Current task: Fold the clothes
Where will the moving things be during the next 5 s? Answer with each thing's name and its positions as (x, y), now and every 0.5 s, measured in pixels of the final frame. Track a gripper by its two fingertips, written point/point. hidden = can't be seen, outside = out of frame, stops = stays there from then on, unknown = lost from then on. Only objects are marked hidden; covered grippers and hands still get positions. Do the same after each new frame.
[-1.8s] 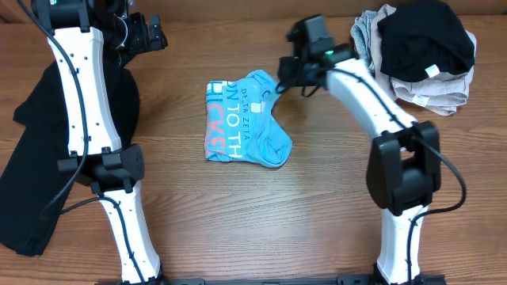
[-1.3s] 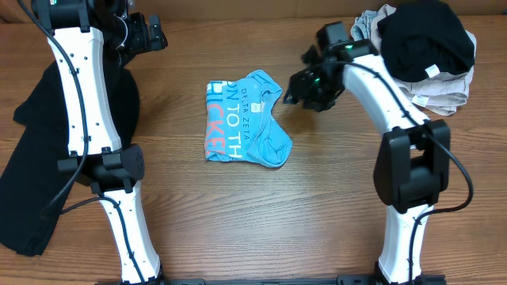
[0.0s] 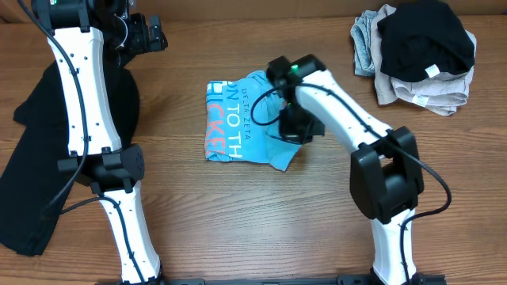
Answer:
blue printed T-shirt: (246, 121) (246, 121) (246, 121) (245, 121) (217, 129) (227, 104) (306, 53) (392, 12) (416, 19) (419, 39) (421, 41)
robot's right gripper: (303, 143)/(305, 143) (278, 130)/(304, 129) (258, 121)/(290, 120) (249, 121)/(276, 122) (227, 128)/(230, 129) (227, 103)/(228, 104) (324, 11)/(325, 11) outside (442, 8)/(442, 10) (425, 43)/(435, 73) (446, 34)/(469, 63)

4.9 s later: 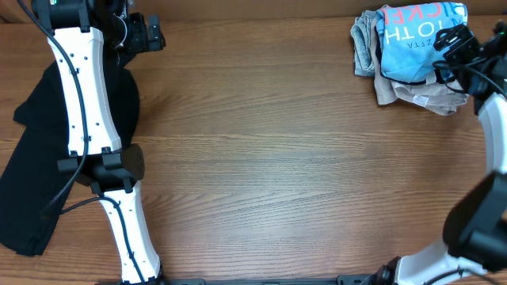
robot's left gripper: (126, 52)/(164, 43) (125, 52)/(164, 43) (124, 52)/(163, 43) (124, 52)/(163, 43) (124, 52)/(163, 43) (124, 52)/(163, 43) (124, 52)/(163, 43) (124, 52)/(163, 43) (124, 52)/(163, 43) (128, 58)/(167, 49) (102, 89)/(151, 84)
robot's right gripper: (440, 33)/(460, 62) (442, 48)/(477, 70) (360, 122)/(398, 111) (367, 128)/(409, 122) (372, 110)/(419, 104) (349, 163)/(390, 151) (347, 169)/(387, 157) stops

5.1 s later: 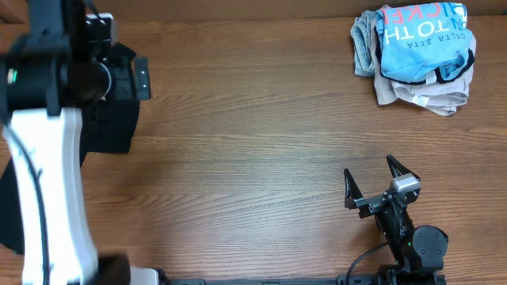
robot's left gripper: (93, 81)/(144, 77) (95, 102)/(147, 100) (99, 134)/(153, 134) (99, 148)/(153, 148) (104, 156)/(156, 156) (122, 161)/(167, 160) (130, 169)/(172, 167) stops

